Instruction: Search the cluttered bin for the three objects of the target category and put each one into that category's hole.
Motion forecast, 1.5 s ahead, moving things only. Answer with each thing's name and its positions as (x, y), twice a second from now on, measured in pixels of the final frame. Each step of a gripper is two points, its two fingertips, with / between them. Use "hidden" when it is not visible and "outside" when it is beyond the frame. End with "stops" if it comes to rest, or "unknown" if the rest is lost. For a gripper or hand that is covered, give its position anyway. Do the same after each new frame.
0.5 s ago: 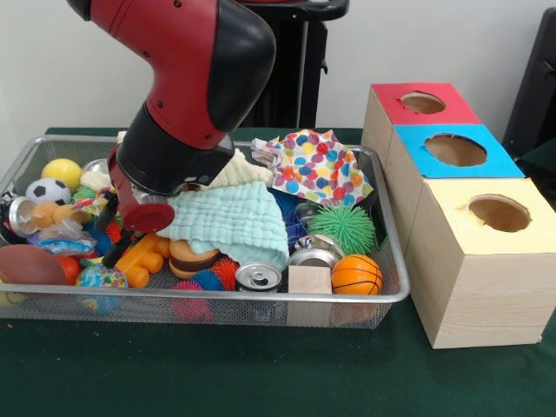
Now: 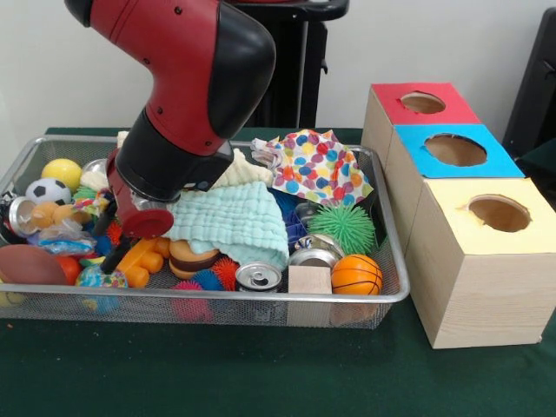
gripper: (99, 263)/(91, 236) (94, 275)/(85, 248) (84, 263)/(77, 235) (91, 244)/(85, 216)

